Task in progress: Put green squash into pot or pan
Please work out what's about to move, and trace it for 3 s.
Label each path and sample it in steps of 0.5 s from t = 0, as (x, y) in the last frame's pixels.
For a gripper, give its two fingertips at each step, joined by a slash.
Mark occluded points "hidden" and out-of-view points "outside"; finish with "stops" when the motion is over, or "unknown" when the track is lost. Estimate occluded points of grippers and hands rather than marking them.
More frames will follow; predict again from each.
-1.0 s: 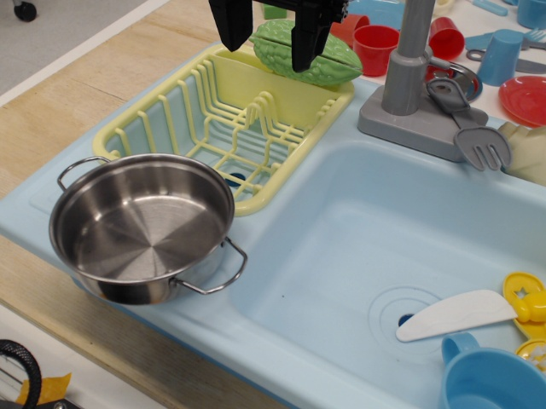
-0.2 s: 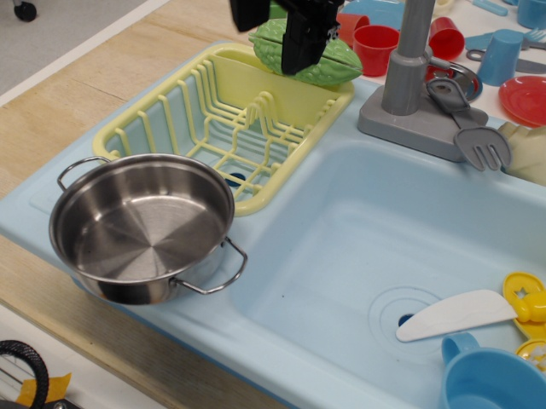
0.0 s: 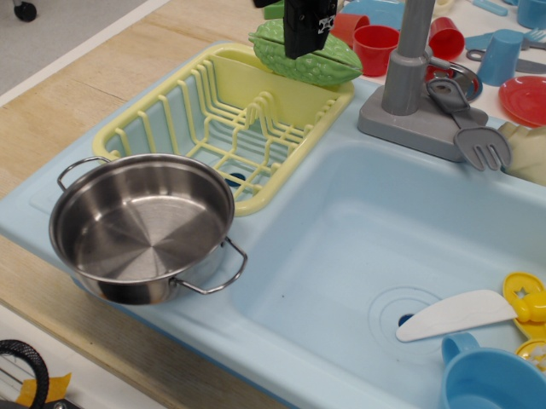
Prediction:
green bumpy squash: (305, 53) (305, 54) (305, 55) (300, 43) (271, 13) (173, 127) (136, 210)
black robot gripper: (260, 6)/(295, 56) (277, 22)/(304, 63) (294, 38)/(313, 70) (290, 37)/(309, 69) (270, 14)/(293, 44) (151, 124)/(209, 159) (108, 167)/(177, 199)

